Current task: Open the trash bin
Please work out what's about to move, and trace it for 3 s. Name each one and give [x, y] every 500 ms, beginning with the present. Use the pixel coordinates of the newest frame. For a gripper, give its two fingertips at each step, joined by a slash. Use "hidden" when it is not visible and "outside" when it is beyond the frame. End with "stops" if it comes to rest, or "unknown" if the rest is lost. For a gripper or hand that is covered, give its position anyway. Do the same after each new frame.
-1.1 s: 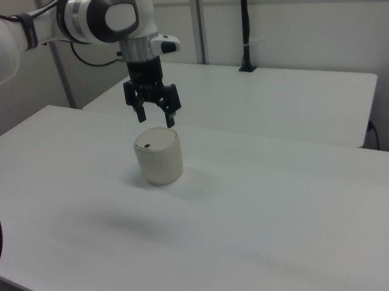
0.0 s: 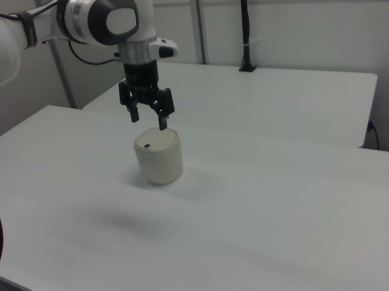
gripper: [164, 128]/[138, 122] [165, 128]/[141, 121] [157, 133]/[151, 131] [160, 135]/[160, 135] [153, 139]/[153, 139] [152, 136]/[148, 135] [157, 128]/[139, 124]

